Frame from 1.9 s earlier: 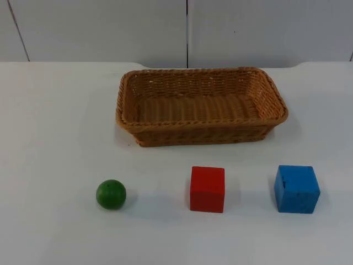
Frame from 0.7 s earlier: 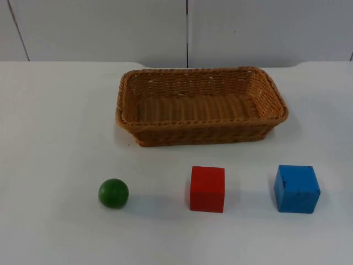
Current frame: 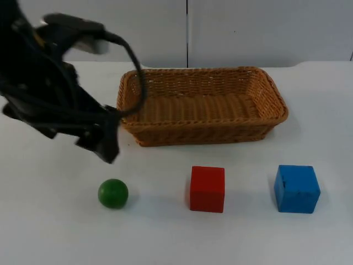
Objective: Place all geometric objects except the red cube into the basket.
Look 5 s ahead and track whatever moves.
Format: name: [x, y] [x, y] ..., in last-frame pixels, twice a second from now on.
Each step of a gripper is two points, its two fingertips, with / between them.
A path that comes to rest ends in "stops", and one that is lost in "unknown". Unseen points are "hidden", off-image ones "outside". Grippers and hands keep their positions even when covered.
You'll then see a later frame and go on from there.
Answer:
green ball: [113, 194] [113, 194] [123, 154] [133, 114] [143, 73] [155, 91] [166, 109] [170, 113] [170, 113] [170, 116] [170, 120]
robot's left gripper: [55, 136]/[99, 154] [91, 177]/[130, 194] [100, 195]/[133, 208] [107, 171]/[129, 179] [137, 76]/[159, 83] [161, 98]/[180, 105] [165, 112]/[187, 119] [164, 54]/[206, 61] [112, 73]/[157, 82] outside/[45, 111] outside

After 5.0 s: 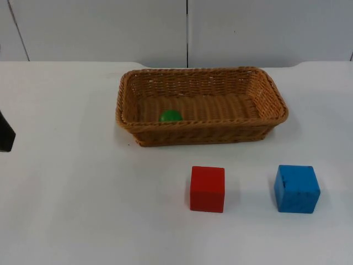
blue cube: [297, 189] [297, 189] [297, 189] [297, 189] [300, 183] [312, 140] [304, 84] [242, 70] [223, 101] stops
robot's right gripper: outside outside [313, 156]/outside [271, 171]/[323, 170] [280, 188]/[308, 189] [296, 105]/[325, 103] [292, 76]/[321, 70] [223, 65]/[245, 60] [208, 99]/[228, 94] [202, 76]/[242, 67] outside

